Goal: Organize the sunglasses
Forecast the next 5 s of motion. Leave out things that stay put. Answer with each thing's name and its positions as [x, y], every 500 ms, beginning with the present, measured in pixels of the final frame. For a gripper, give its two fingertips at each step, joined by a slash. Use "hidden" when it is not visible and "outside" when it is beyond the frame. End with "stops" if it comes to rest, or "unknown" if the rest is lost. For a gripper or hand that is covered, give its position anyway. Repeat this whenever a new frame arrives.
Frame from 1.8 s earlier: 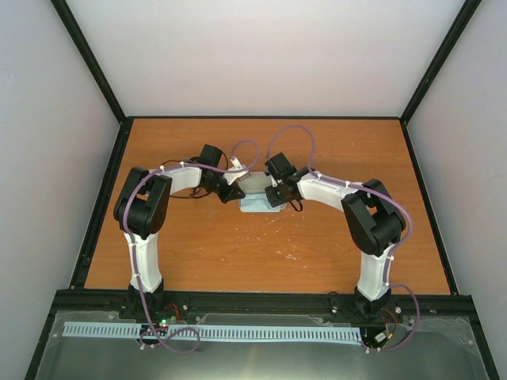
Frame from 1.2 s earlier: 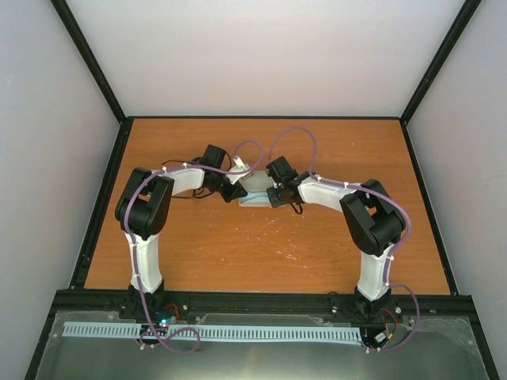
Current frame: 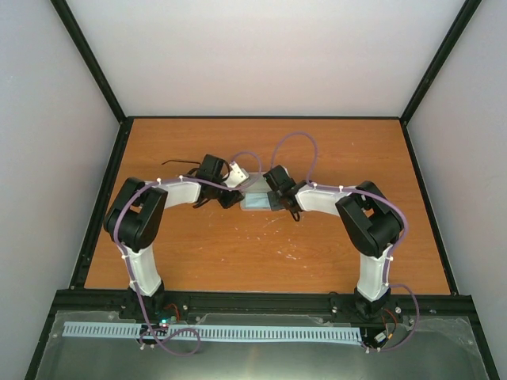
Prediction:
black sunglasses: [186, 180] [186, 180] [186, 180] [186, 180] [186, 180] [175, 179] [180, 181] [186, 183] [191, 185] [197, 187] [200, 190]
left gripper: [240, 199]/[243, 196] [238, 199]/[242, 194] [217, 197]/[224, 186] [188, 198]/[191, 184] [182, 205]/[185, 190] [180, 200]/[182, 195] [184, 201]/[185, 197] [188, 203]/[189, 199] [192, 205]/[193, 201] [196, 207]/[197, 203] [199, 210]/[200, 205]
right gripper: [274, 208]/[271, 202] [275, 207]/[272, 200] [268, 199]/[265, 191] [234, 193]/[230, 182] [233, 192]/[229, 181] [229, 189]/[225, 177] [225, 188]/[220, 178] [221, 188]/[215, 179] [216, 188]/[210, 179] [212, 188]/[205, 180] [211, 189]/[204, 181]

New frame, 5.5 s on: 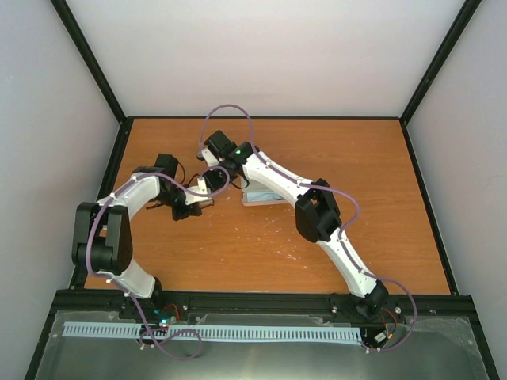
black sunglasses: [202, 192] [203, 194] [203, 194] [204, 198] [216, 202] [217, 203] [219, 203] [210, 203] [216, 202] stops
left gripper: [200, 212]/[201, 207] [202, 215]/[203, 210] [202, 215]/[203, 210] [201, 219]/[203, 214] [212, 225]/[213, 221] [212, 227]/[213, 222] [213, 217]/[215, 213] [209, 214]/[210, 209] [211, 211]/[212, 207] [214, 211]/[215, 206] [216, 209]/[217, 204]
right gripper: [214, 191]/[206, 183] [215, 192]/[208, 185] [215, 192]/[208, 185] [215, 194]/[209, 188] [226, 202]/[220, 195] [226, 199]/[219, 192] [226, 205]/[219, 196] [217, 208]/[213, 199] [225, 206]/[223, 194] [234, 209]/[231, 195] [244, 201]/[242, 189]

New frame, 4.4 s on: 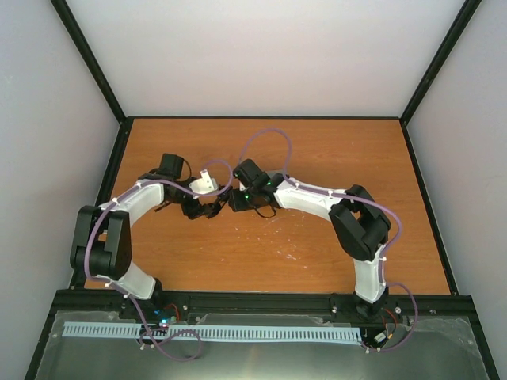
black sunglasses: [219, 202] [219, 202] [220, 203] [222, 203] [233, 191] [257, 188] [264, 195] [268, 199] [268, 203] [271, 200] [271, 198]
left gripper: [214, 211]/[215, 207] [216, 209]/[217, 205] [217, 208]/[218, 203] [218, 208]/[219, 203] [227, 197]/[227, 192] [250, 192]/[250, 187] [257, 199]/[258, 194] [262, 204]/[263, 199] [262, 208]/[263, 203] [264, 204]/[265, 200] [265, 202]/[266, 198]
right gripper: [232, 210]/[230, 196] [243, 202]/[241, 189] [250, 198]/[248, 185] [251, 199]/[249, 186] [278, 189]/[276, 174] [301, 192]/[299, 177] [310, 192]/[308, 178] [308, 193]/[306, 178] [307, 195]/[305, 181] [305, 196]/[303, 182] [300, 198]/[297, 186]

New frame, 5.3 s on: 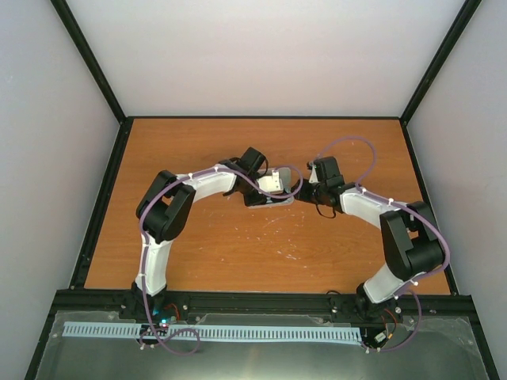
left gripper: [265, 202]/[266, 197] [265, 202]/[266, 197] [265, 202]/[266, 198] [265, 203]/[266, 198] [265, 203]/[267, 198] [261, 191]/[270, 181] [256, 179]/[265, 170] [254, 180]/[262, 172] [255, 185]/[264, 177] [256, 186]/[265, 178] [258, 188]/[267, 181]
right gripper: [294, 198]/[292, 188] [287, 199]/[285, 189] [286, 201]/[285, 191] [285, 203]/[284, 193] [282, 202]/[282, 195] [280, 201]/[280, 195] [280, 201]/[280, 195] [280, 200]/[280, 194] [281, 199]/[281, 190] [293, 202]/[293, 189] [289, 211]/[290, 199]

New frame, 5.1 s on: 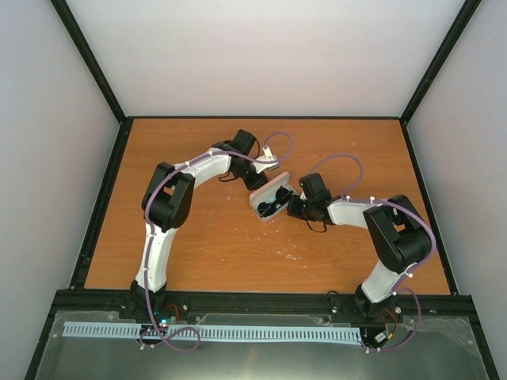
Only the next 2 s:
left gripper: [259, 188]/[268, 181] [270, 194]/[278, 189] [263, 186]/[274, 179] [220, 167]/[234, 154] [173, 179]/[184, 162]
right gripper: [288, 213]/[289, 201] [286, 213]/[288, 201] [298, 206]/[298, 194] [326, 197]/[326, 183] [344, 201]/[345, 187]

